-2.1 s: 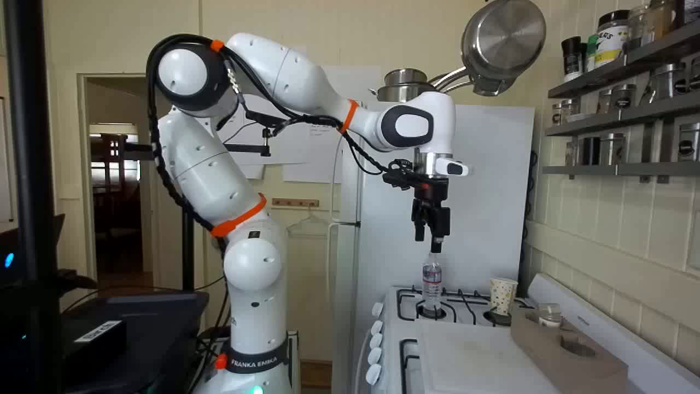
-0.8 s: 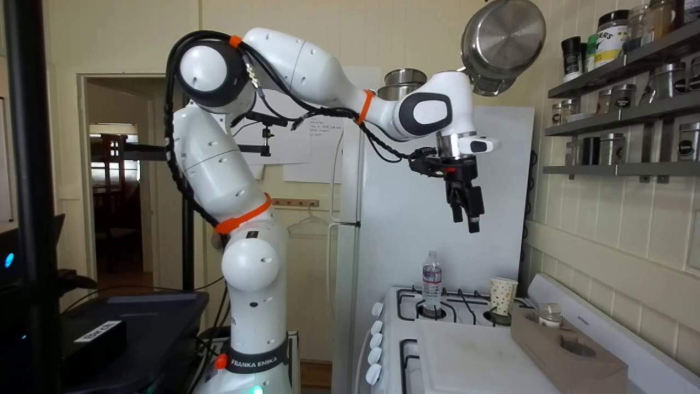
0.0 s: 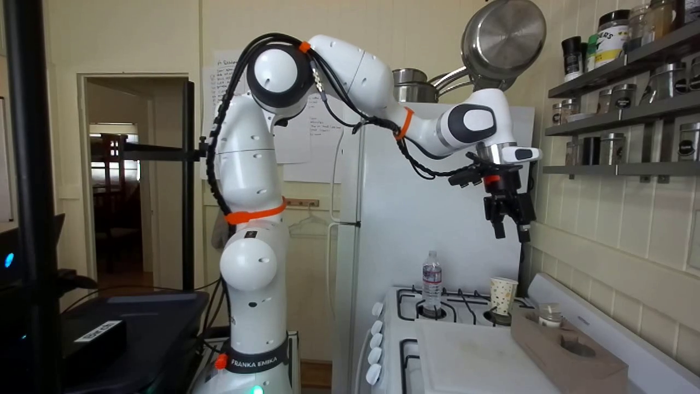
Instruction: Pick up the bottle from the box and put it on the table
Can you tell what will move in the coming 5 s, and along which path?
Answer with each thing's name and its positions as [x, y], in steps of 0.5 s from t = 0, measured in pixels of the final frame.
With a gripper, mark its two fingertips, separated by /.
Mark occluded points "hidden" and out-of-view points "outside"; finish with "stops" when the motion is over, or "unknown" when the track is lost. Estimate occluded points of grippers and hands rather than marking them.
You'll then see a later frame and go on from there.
glass spice bottle with white label: [549, 325] [549, 325] [549, 325] [549, 325] [549, 325] [549, 325] [549, 325] [549, 325] [550, 319] [550, 313] [540, 300]
gripper: [525, 242]/[502, 239] [534, 250]/[510, 246] [540, 280]/[518, 274] [552, 299]/[528, 290] [556, 299]/[532, 290] [558, 303]/[533, 291] [559, 317]/[534, 302] [557, 324]/[538, 311] [558, 325]/[545, 316] [559, 316]/[545, 308] [550, 299]/[537, 292]

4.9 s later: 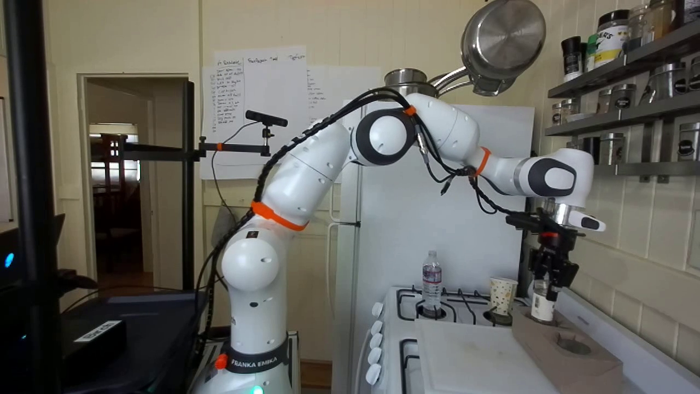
glass spice bottle with white label: [542, 301] [521, 293] [493, 300] [479, 312] stops
gripper: [552, 302]/[539, 294] [529, 288]/[518, 282] [495, 296]/[487, 290] [480, 310]/[473, 303] [478, 312]/[471, 304] [480, 313]/[468, 298] [488, 303]/[475, 291] [479, 283]/[464, 279] [483, 282]/[469, 283] [484, 291]/[474, 292] [486, 295]/[476, 297]

